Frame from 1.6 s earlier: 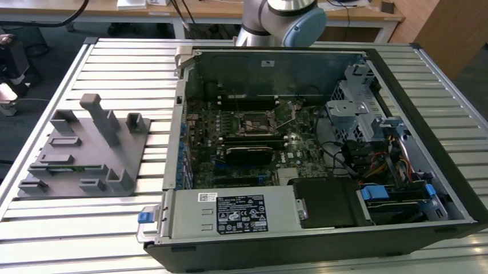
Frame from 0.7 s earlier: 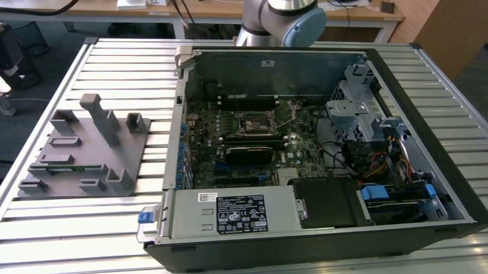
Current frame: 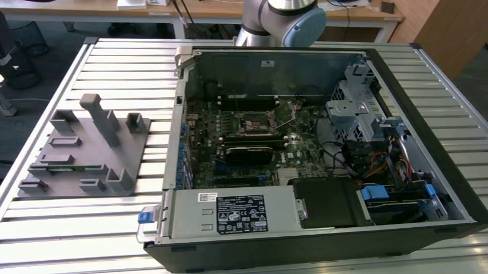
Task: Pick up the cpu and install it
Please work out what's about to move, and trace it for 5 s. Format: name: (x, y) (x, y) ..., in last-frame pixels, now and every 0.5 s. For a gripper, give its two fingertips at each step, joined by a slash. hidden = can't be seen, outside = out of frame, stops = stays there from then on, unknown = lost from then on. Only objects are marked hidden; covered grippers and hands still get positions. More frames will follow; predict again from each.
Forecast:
gripper: (15, 85)/outside (10, 77)/outside (6, 71)/outside (4, 68)/outside (4, 68)/outside (6, 68)/outside (9, 68)/outside (11, 68)/outside (15, 68)/outside (18, 68)/outside (21, 68)/outside

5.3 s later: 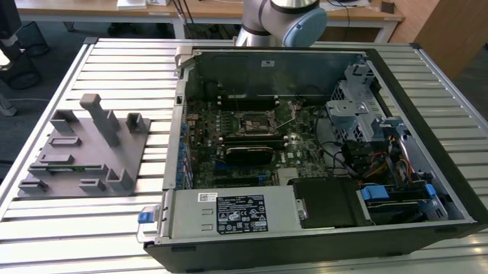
square silver CPU: (0, 59) (1, 59) (1, 59) (2, 59) (2, 59) (4, 59) (6, 59) (8, 59) (12, 59) (19, 59) (27, 59)
gripper: (22, 68)/outside (24, 68)/outside (26, 68)/outside (27, 68)/outside (27, 68)/outside (28, 68)/outside (30, 68)/(1, 67) (33, 68)/(4, 67) (37, 68)/(8, 67) (45, 68)/(16, 67) (53, 68)/(24, 67)

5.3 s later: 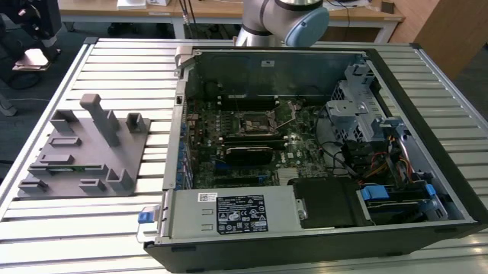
square silver CPU: (32, 59) (42, 59) (53, 59) (63, 59) (73, 59) (81, 59) (90, 59) (98, 59) (107, 59) (116, 59) (123, 59)
gripper: (58, 68)/(29, 67) (67, 68)/(38, 67) (77, 67)/(48, 67) (86, 67)/(58, 67) (96, 67)/(68, 66) (105, 67)/(77, 66) (113, 67)/(85, 66) (120, 67)/(92, 66) (127, 67)/(99, 66) (133, 67)/(106, 66) (142, 67)/(114, 66)

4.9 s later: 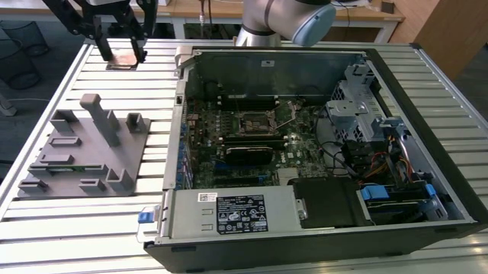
square silver CPU: (123, 59) (132, 59) (144, 59) (156, 59) (168, 58) (180, 58) (193, 57) (205, 57) (217, 56) (229, 55) (240, 55)
gripper: (140, 67)/(113, 66) (150, 66)/(122, 66) (160, 66)/(132, 66) (172, 65)/(145, 65) (184, 65)/(157, 64) (196, 64)/(170, 63) (208, 63)/(182, 63) (220, 63)/(194, 62) (231, 62)/(205, 62) (243, 62)/(217, 61) (253, 61)/(228, 60)

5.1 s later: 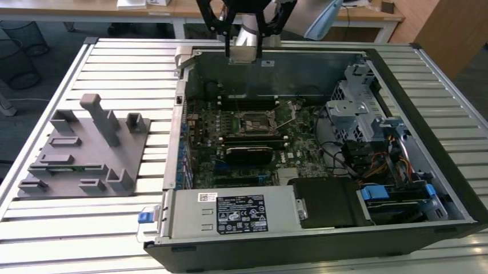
square silver CPU: (242, 55) (250, 53) (253, 52) (255, 50) (260, 51) (264, 51) (268, 52) (268, 53) stops
gripper: (256, 61)/(230, 60) (263, 60)/(238, 59) (263, 57)/(239, 56) (266, 57)/(241, 56) (271, 57)/(247, 56) (275, 57)/(251, 57) (279, 58)/(254, 57) (281, 58)/(257, 57) stops

